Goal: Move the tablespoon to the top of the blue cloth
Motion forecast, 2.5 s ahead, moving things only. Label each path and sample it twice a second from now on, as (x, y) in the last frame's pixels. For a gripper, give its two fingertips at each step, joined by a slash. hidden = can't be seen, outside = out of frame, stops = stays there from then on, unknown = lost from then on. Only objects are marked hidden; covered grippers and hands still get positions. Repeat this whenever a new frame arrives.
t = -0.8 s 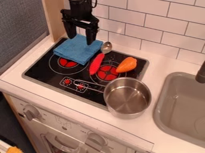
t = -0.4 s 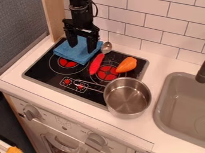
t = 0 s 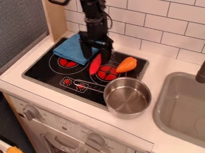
red-handled metal spoon: (100, 58) (104, 59) (106, 59) (103, 54) (85, 40) (70, 42)
black robot gripper: (87, 57)/(105, 63) (93, 64)/(110, 70) (96, 63)/(109, 68) (94, 58)/(103, 62) (75, 45)/(84, 49) (61, 47)/(71, 50)

